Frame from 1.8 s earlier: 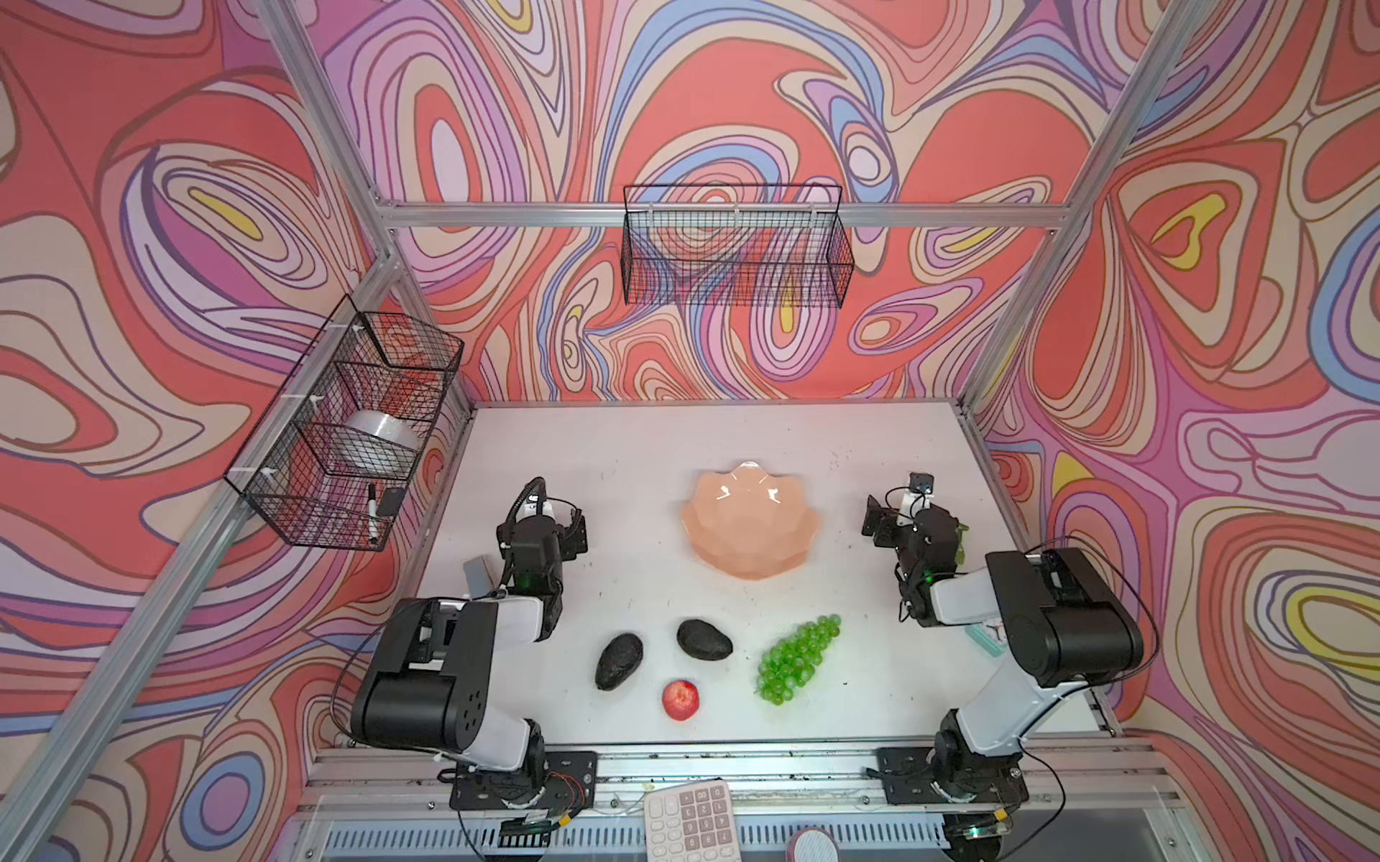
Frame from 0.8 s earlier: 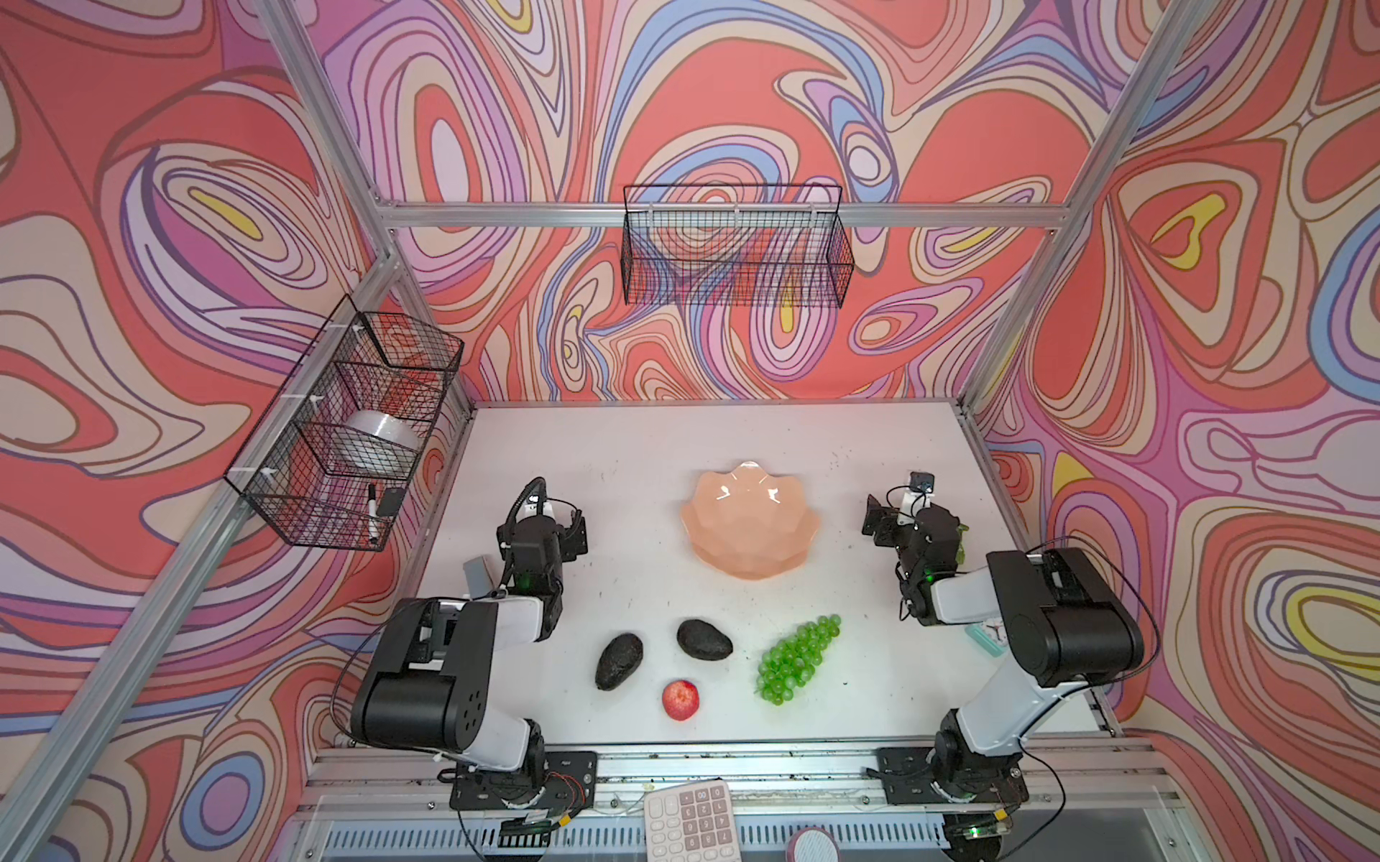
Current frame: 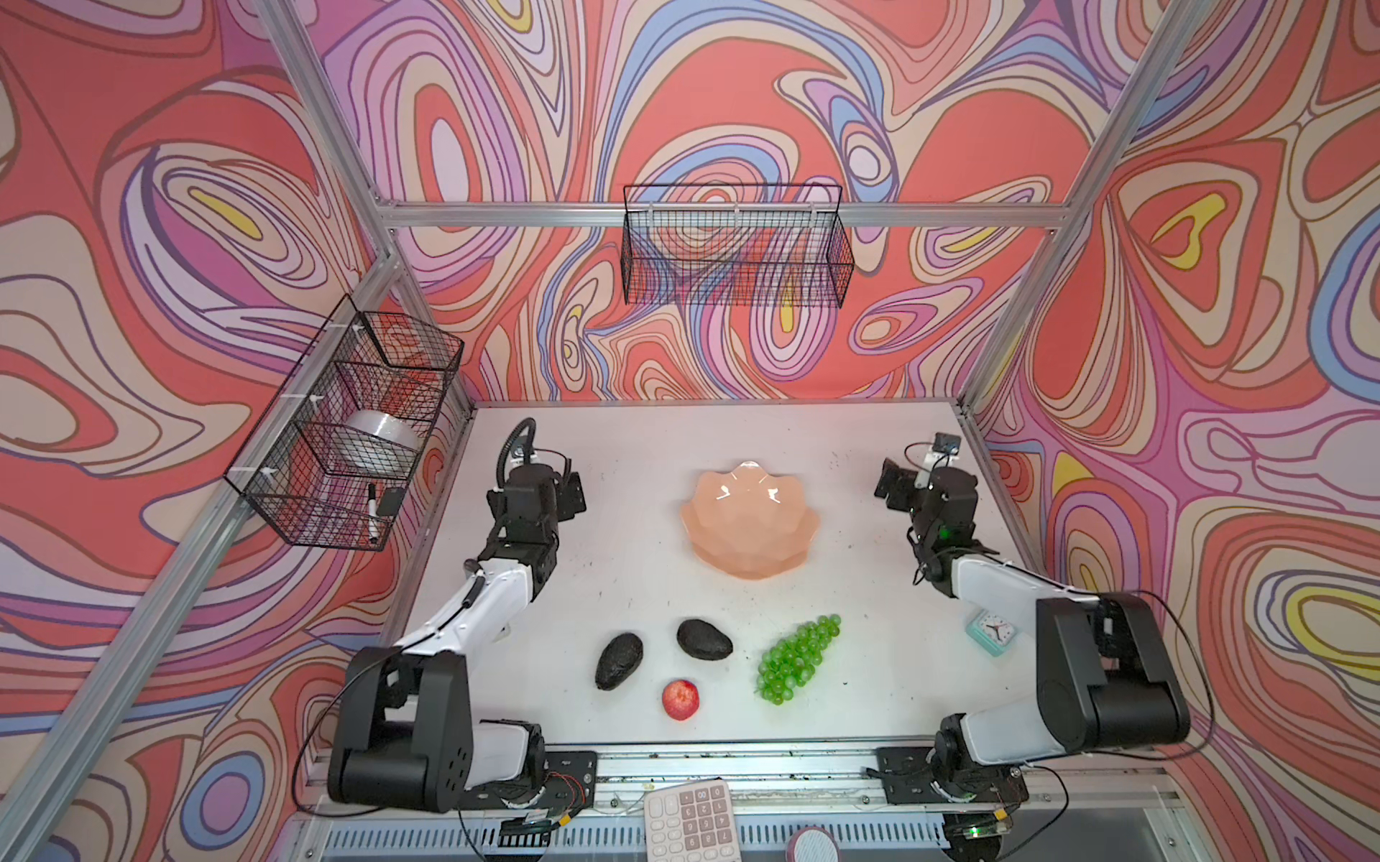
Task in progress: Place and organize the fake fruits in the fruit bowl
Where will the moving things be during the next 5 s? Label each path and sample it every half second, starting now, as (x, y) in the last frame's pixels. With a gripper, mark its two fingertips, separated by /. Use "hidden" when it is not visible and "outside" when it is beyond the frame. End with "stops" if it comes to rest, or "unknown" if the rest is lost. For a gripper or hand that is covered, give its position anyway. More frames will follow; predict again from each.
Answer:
dark avocado: (619, 659) (619, 659) (619, 659) (618, 660) (624, 650) (663, 585) (724, 518) (741, 516) stops
robot's left gripper: (512, 487)/(567, 477) (531, 559)/(584, 543) (571, 642)/(626, 634) (586, 655)/(637, 647) (602, 664)/(630, 659) (641, 581)/(672, 578) (722, 503)/(752, 505) (736, 513)/(762, 516) (733, 517)/(765, 519) (693, 475)/(741, 472) (538, 537)/(597, 516)
robot's right gripper: (886, 462)/(936, 472) (865, 447)/(906, 463) (858, 447)/(896, 463) (857, 446)/(894, 462) (857, 446)/(895, 463) (859, 448)/(895, 466) (866, 462)/(905, 481) (867, 479)/(906, 498) (867, 479)/(906, 498) (836, 482)/(875, 491) (716, 598)/(749, 570)

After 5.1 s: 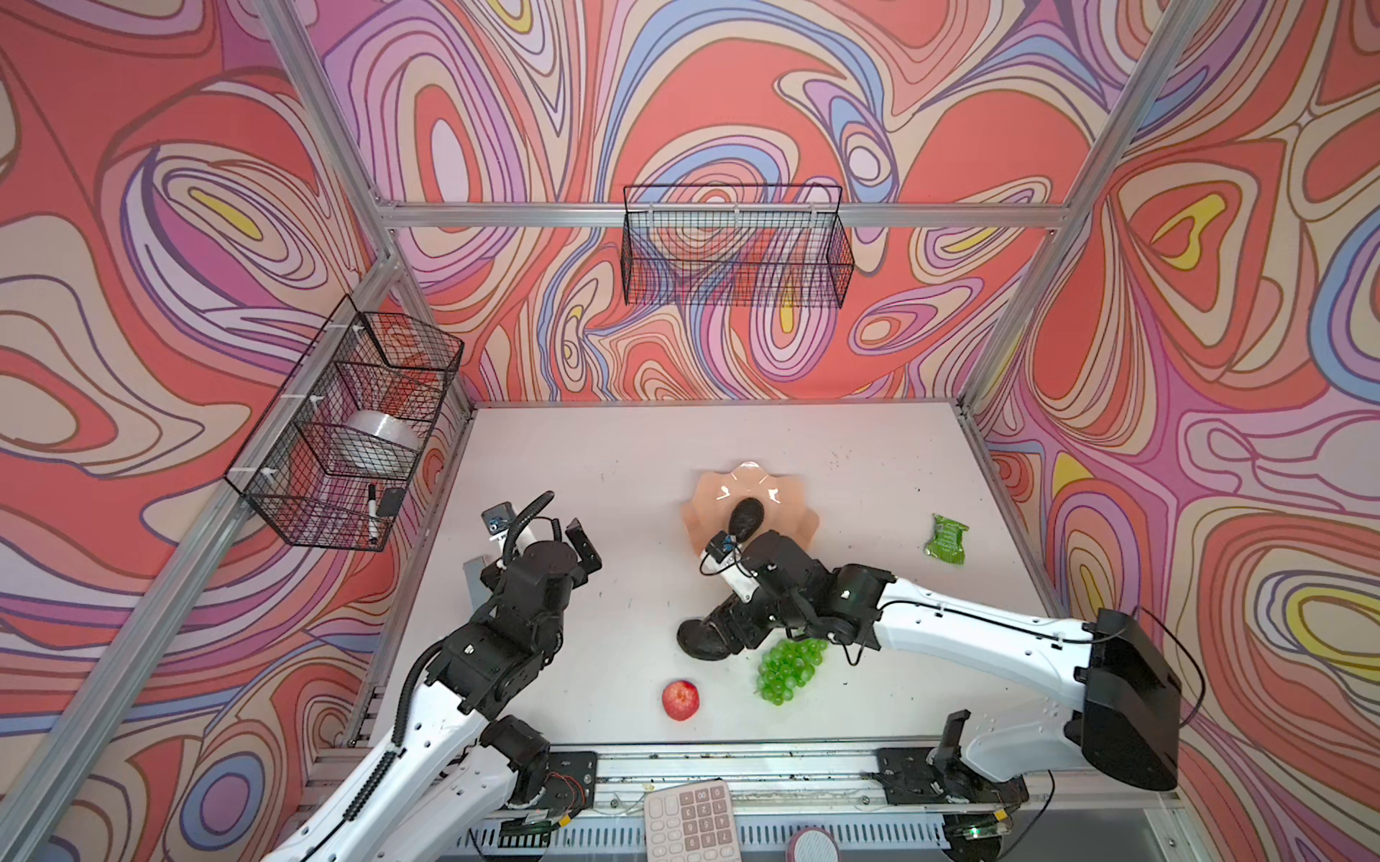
dark avocado: (705, 640) (705, 640) (706, 620) (746, 565) (785, 521) (777, 528) (766, 533) stops
robot's left gripper: (518, 549)/(577, 523) (509, 560)/(568, 531) (509, 560)/(568, 531) (511, 561)/(570, 532) (516, 563)/(573, 534) (518, 565)/(575, 536) (530, 574)/(586, 547) (597, 624)/(644, 613) (668, 687)/(720, 702) (656, 699)/(709, 711) (655, 695)/(683, 699)
robot's right gripper: (704, 626)/(735, 594) (688, 650)/(717, 619) (690, 639)/(711, 619) (741, 533)/(768, 525) (776, 510)/(802, 513) (764, 518)/(789, 523) (760, 517)/(792, 524) (769, 476)/(811, 483) (778, 483)/(824, 489) stops

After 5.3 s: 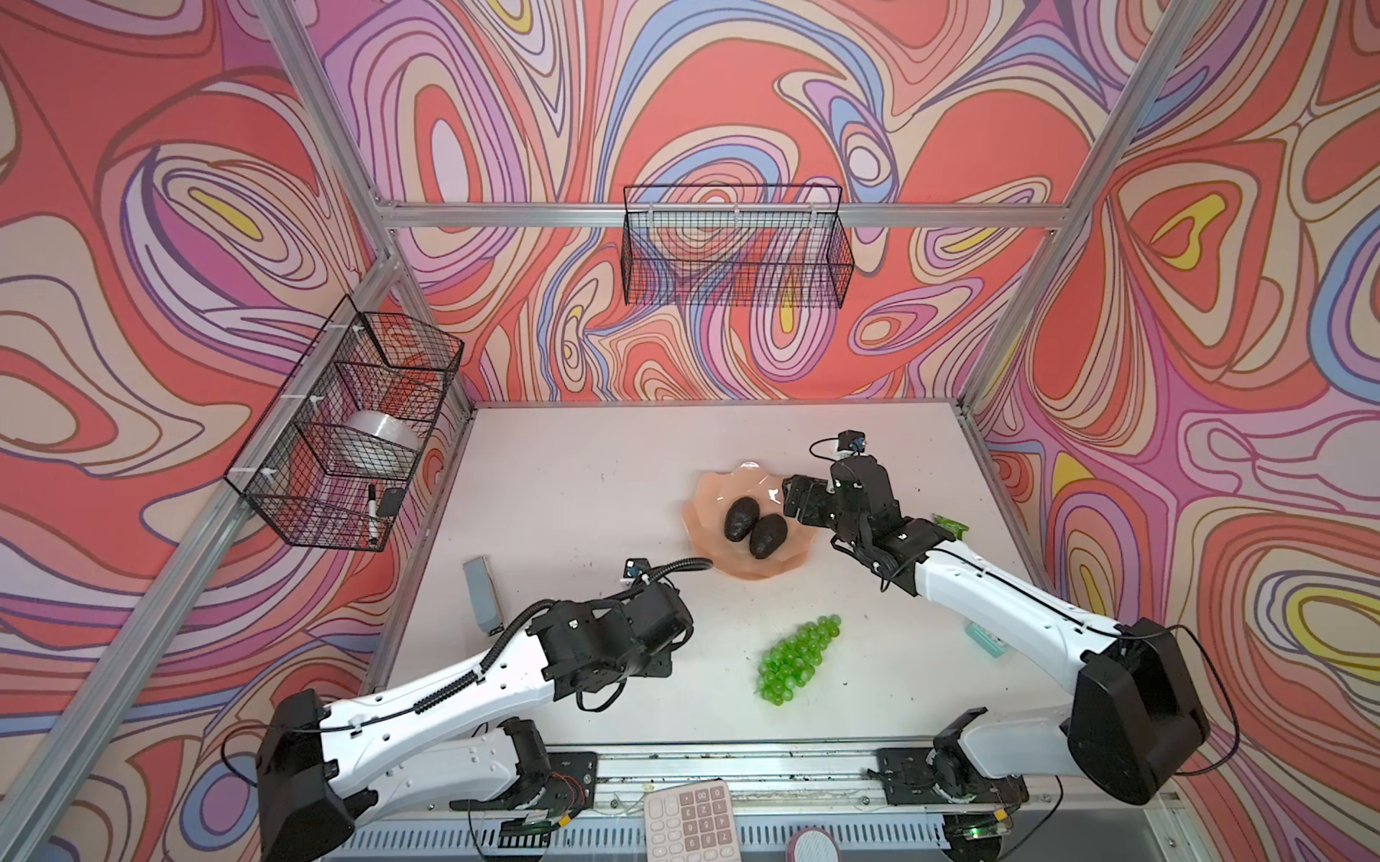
green grape bunch: (796, 657) (796, 657) (796, 657) (796, 657) (796, 657) (796, 657) (796, 657) (794, 660) (793, 662) (804, 647) (817, 619)
robot's left gripper: (639, 643)/(667, 644) (686, 534)/(711, 536) (714, 517)/(736, 520) (711, 523)/(734, 527) (704, 525)/(739, 530) (668, 486)/(717, 488) (596, 492)/(656, 487) (590, 500)/(651, 494) stops
robot's right gripper: (784, 482)/(830, 488) (794, 488)/(841, 495) (804, 501)/(850, 510) (804, 504)/(851, 513) (805, 507)/(851, 515) (798, 551)/(845, 559) (786, 625)/(835, 636) (779, 631)/(827, 646) (783, 633)/(817, 644) (796, 630)/(815, 637) (820, 593)/(835, 599)

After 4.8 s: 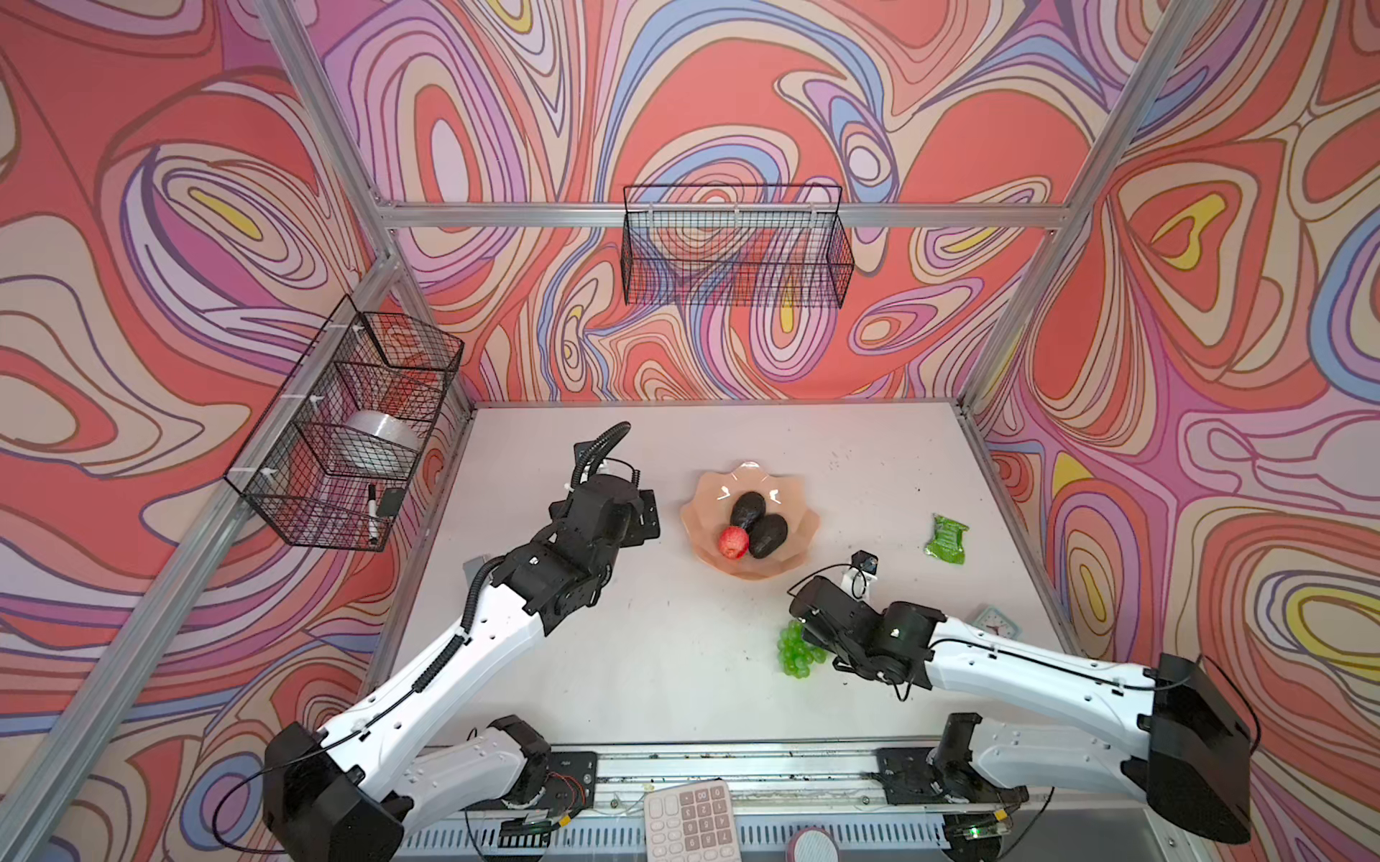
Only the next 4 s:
green grape bunch: (813, 636) (820, 584) (801, 542) (777, 540) stops
robot's left gripper: (585, 501)/(645, 494) (574, 501)/(635, 492) (556, 519)/(618, 509) (545, 526)/(609, 515) (542, 528)/(606, 517) (532, 530)/(596, 520) (500, 560)/(559, 546) (522, 529)/(576, 525) (518, 528)/(572, 524)
robot's right gripper: (814, 612)/(829, 618) (828, 554)/(844, 559) (797, 507)/(812, 511) (773, 507)/(789, 511) (765, 502)/(800, 512) (801, 465)/(853, 473) (890, 513)/(944, 526) (877, 505)/(929, 513) (875, 497)/(927, 504)

